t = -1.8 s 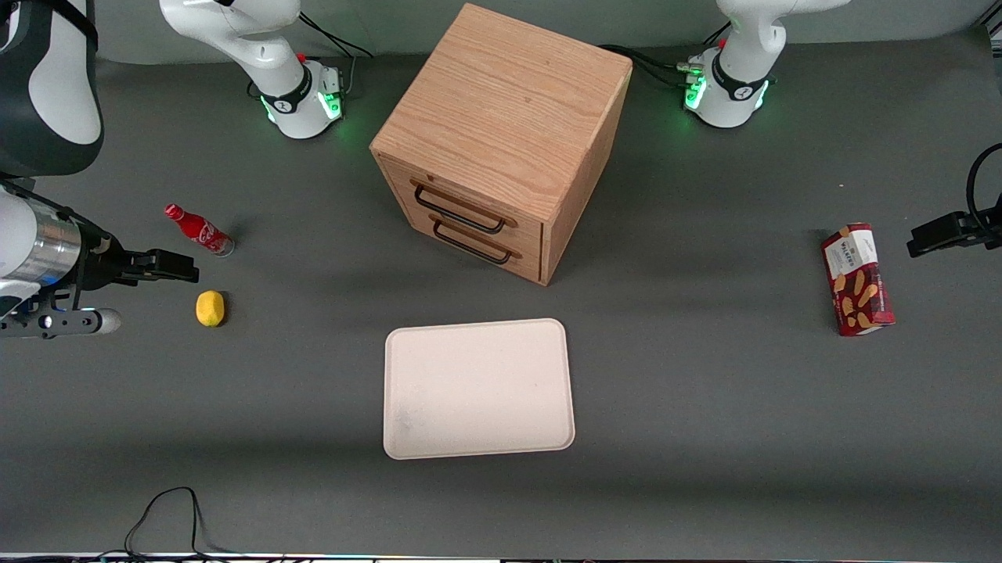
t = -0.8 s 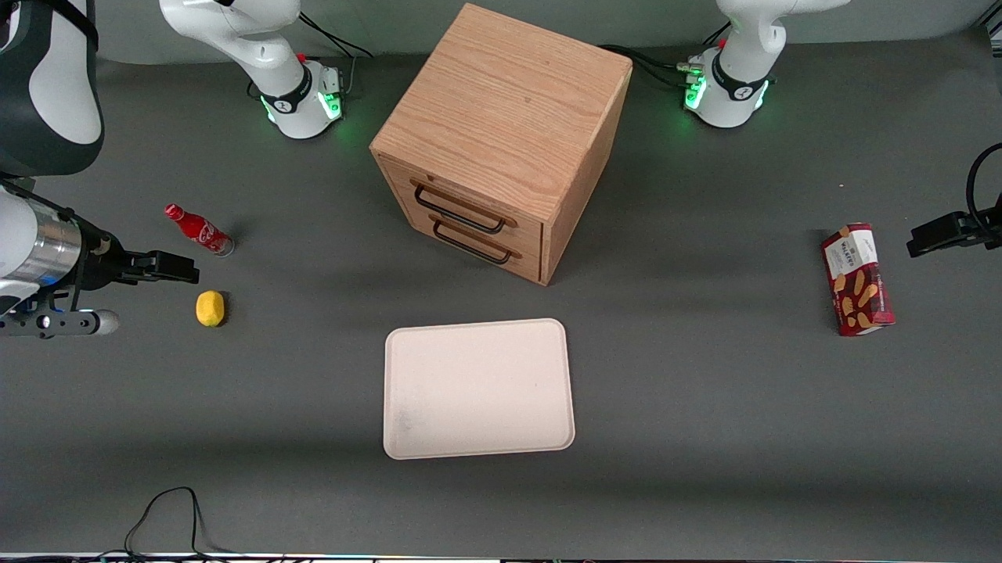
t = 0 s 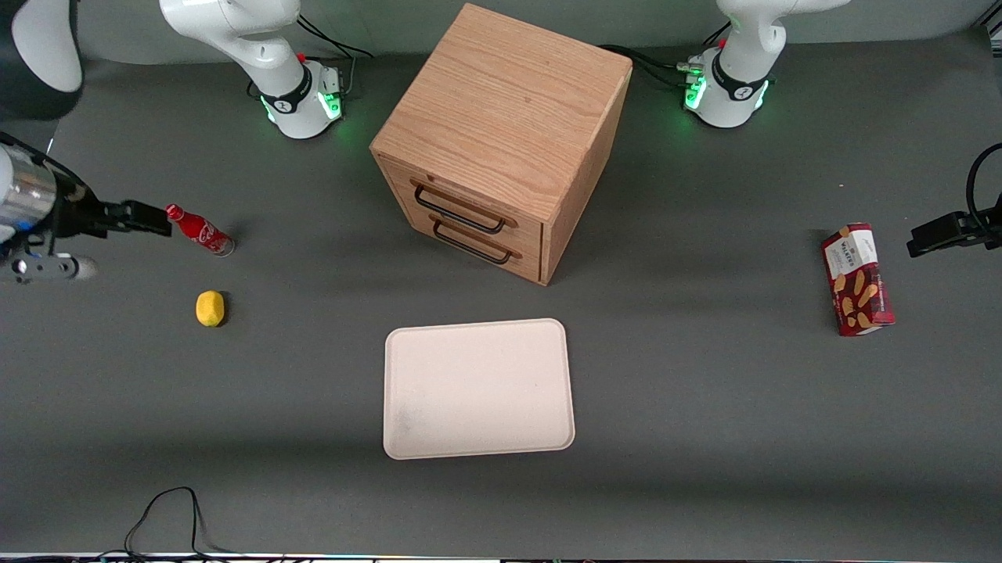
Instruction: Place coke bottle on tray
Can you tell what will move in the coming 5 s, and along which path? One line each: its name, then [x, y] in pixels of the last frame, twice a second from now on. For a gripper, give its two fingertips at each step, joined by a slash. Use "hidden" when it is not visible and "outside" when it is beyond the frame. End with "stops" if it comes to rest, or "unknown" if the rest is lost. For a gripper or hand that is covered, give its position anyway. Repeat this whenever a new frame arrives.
gripper: [111, 234]/[170, 232] [60, 183]/[116, 177] [86, 184]/[134, 176] [107, 189]/[152, 182] [130, 199]/[173, 192] [147, 206]/[188, 199] [148, 217]/[189, 209] [153, 217]/[193, 209] [158, 216]/[193, 209] [173, 216]/[186, 213] [177, 218]/[191, 214]

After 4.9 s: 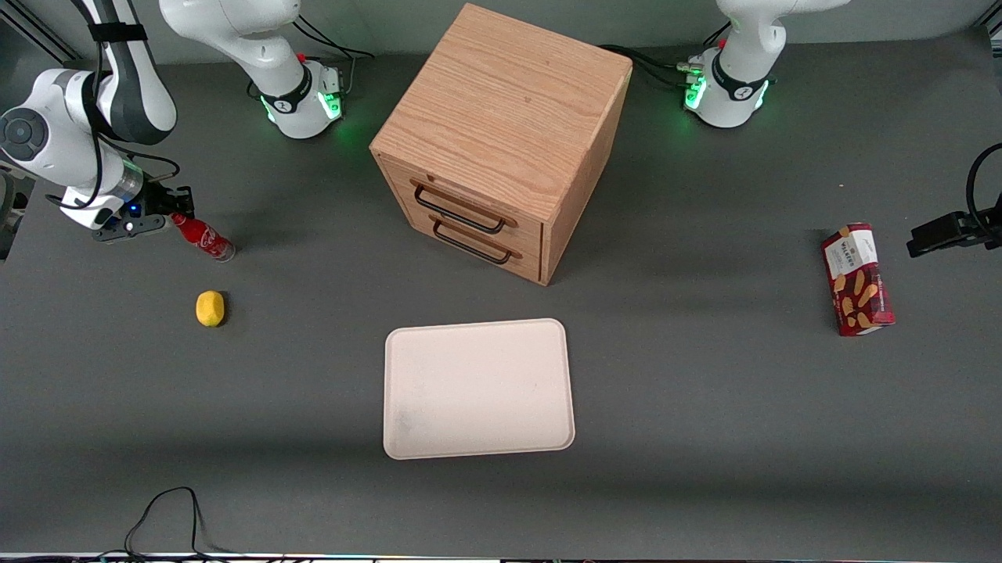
red coke bottle: [205, 238] [192, 235] [157, 250] [120, 267] [142, 297] [215, 337] [276, 367] [330, 394] [375, 415] [385, 418] [394, 421]
gripper: [177, 218]/[191, 215] [164, 213]/[178, 210] [117, 220]/[133, 217] [82, 240]/[100, 237] [98, 270]/[117, 266] [181, 319]/[200, 314] [280, 365]/[298, 361] [330, 389]/[347, 386] [355, 396]/[371, 393] [365, 401]/[381, 400] [379, 400]/[394, 398]

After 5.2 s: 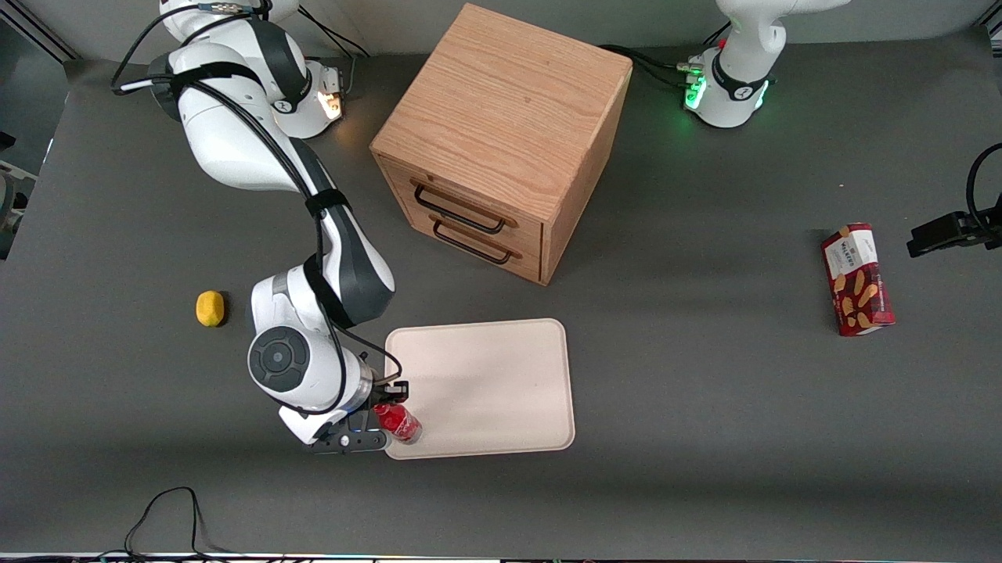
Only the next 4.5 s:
gripper: [379, 400]/[394, 399] [370, 406]/[405, 407] [362, 405]/[409, 407] [362, 405]/[409, 408] [345, 395]/[394, 397] [281, 354]/[333, 350] [193, 281]/[244, 272] [149, 227]/[203, 219] [123, 234]/[179, 228] [127, 252]/[183, 246]

